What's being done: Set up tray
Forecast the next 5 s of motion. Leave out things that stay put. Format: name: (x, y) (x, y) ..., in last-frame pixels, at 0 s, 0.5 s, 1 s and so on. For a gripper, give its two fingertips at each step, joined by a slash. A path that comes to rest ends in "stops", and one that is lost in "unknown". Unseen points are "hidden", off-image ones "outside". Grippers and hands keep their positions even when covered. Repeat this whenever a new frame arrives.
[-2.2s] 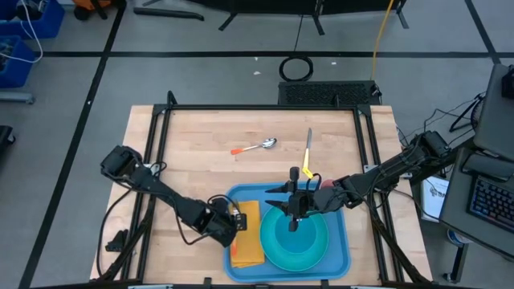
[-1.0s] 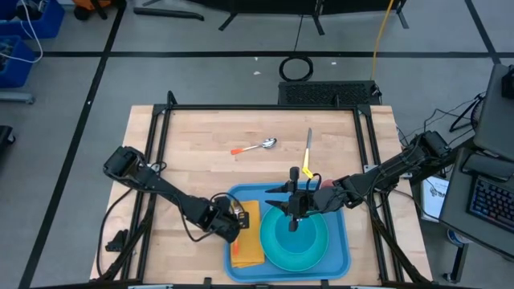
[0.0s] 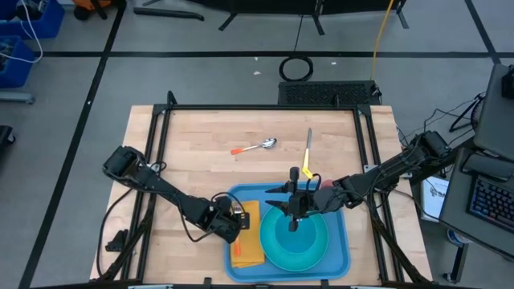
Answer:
robot's left gripper: (236, 223)/(243, 223) (239, 208)/(244, 209) (241, 184)/(246, 187) (243, 171)/(248, 174) (234, 138)/(238, 142) (236, 136)/(237, 142) (239, 133)/(240, 138) (240, 133)/(241, 139) (241, 137)/(243, 143) (244, 138)/(246, 144) (246, 142)/(247, 147)
robot's right gripper: (265, 200)/(265, 192) (265, 200)/(265, 192) (264, 200)/(265, 191) (269, 208)/(269, 199) (277, 215)/(276, 206) (285, 209)/(285, 200) (304, 190)/(305, 182) (317, 169)/(318, 161) (323, 167)/(324, 159) stops

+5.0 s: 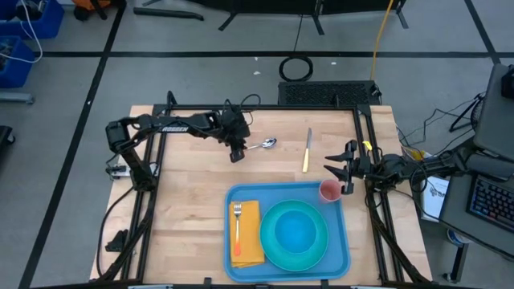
spoon with orange handle: (255, 146) (255, 146) (255, 146) (255, 146) (255, 146) (255, 145) (255, 144) (254, 141) (252, 149) (252, 166) (252, 190)
robot's left gripper: (246, 142)/(247, 147) (250, 144)/(251, 149) (252, 143)/(253, 149) (252, 143)/(253, 148) (253, 144)/(254, 149) (254, 145)/(254, 146) (255, 145)/(255, 145) (252, 139)/(252, 139) (253, 148)/(253, 148) (255, 162)/(255, 163) (255, 192)/(255, 192)

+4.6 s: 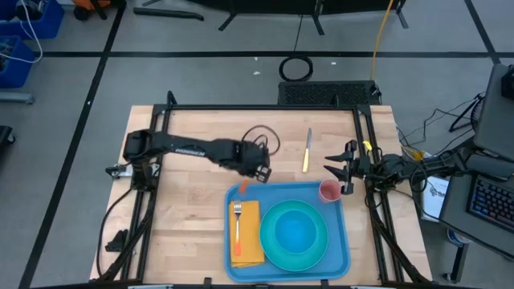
spoon with orange handle: (252, 169) (252, 195) (251, 219) (250, 231) (249, 233) (248, 232) stops
robot's left gripper: (254, 168)/(254, 168) (254, 196)/(254, 196) (254, 221)/(254, 221) (248, 231)/(249, 231) (248, 232)/(249, 232) (246, 231)/(247, 231) (246, 229)/(246, 229) (246, 227)/(246, 227) (245, 227)/(248, 227) (249, 224)/(253, 224) (257, 200)/(261, 201)

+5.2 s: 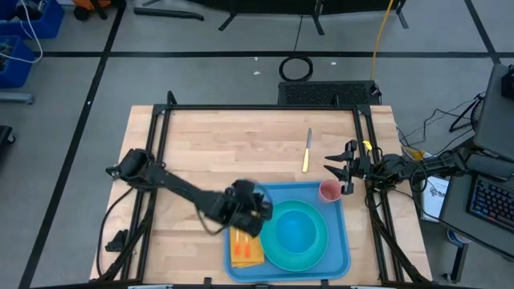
robot's left gripper: (260, 192)/(264, 194) (287, 162)/(290, 163) (287, 141)/(295, 143) (298, 132)/(306, 134) (307, 139)/(315, 141) (295, 144)/(306, 146) (297, 147)/(306, 154) (278, 153)/(283, 160) (253, 152)/(254, 157) (253, 155)/(254, 161) (253, 156)/(254, 163)
robot's right gripper: (324, 166)/(325, 159) (324, 166)/(325, 159) (324, 166)/(325, 159) (324, 166)/(325, 159) (324, 166)/(325, 159) (324, 166)/(325, 159) (324, 166)/(324, 159) (323, 166)/(324, 159) (332, 159)/(330, 154) (337, 158)/(333, 154) (326, 148)/(325, 144)

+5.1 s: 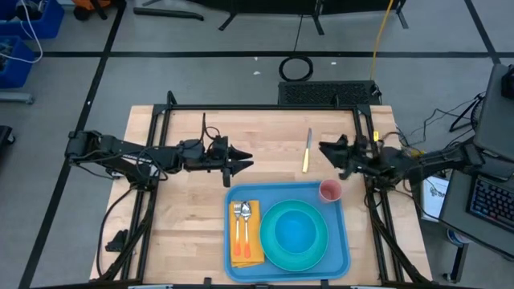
knife with pale yellow handle: (308, 151) (308, 151) (308, 151) (308, 151) (308, 151) (308, 150) (305, 149) (301, 148) (296, 139) (267, 145) (257, 156)
robot's left gripper: (253, 155)/(254, 162) (253, 157)/(253, 164) (252, 158)/(253, 165) (252, 158)/(253, 165) (252, 159)/(253, 165) (252, 159)/(253, 166) (252, 159)/(253, 166) (252, 159)/(253, 166) (252, 160)/(253, 167) (249, 163)/(251, 171) (238, 180)/(241, 189)
robot's right gripper: (320, 146)/(320, 143) (299, 143)/(305, 140) (303, 157)/(312, 155) (302, 159)/(311, 157) (301, 161)/(309, 159) (299, 163)/(308, 161) (303, 162)/(306, 161) (303, 157)/(305, 156) (300, 150)/(302, 149) (271, 158)/(273, 156) (254, 170)/(255, 167)

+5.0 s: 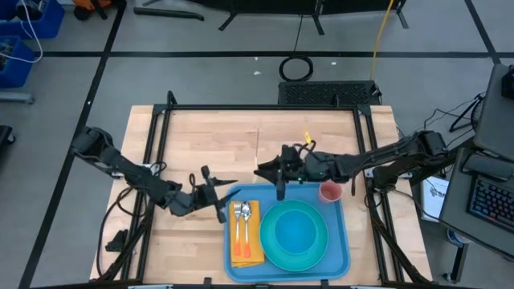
knife with pale yellow handle: (257, 156) (258, 162) (193, 168) (175, 178) stops
robot's left gripper: (238, 180)/(241, 189) (244, 178)/(247, 186) (246, 174)/(251, 181) (243, 177)/(248, 185) (233, 196)/(237, 204) (206, 214)/(208, 224) (204, 198)/(208, 206) (231, 186)/(233, 189) (222, 165)/(228, 167) (192, 159)/(203, 158) (177, 161)/(187, 158)
robot's right gripper: (254, 170)/(255, 167) (253, 176)/(254, 174) (245, 173)/(246, 172) (245, 178)/(245, 178) (244, 185)/(245, 183) (233, 186)/(237, 173) (237, 181)/(240, 168) (266, 184)/(267, 170) (279, 184)/(278, 169) (280, 186)/(280, 172) (281, 188)/(280, 174)

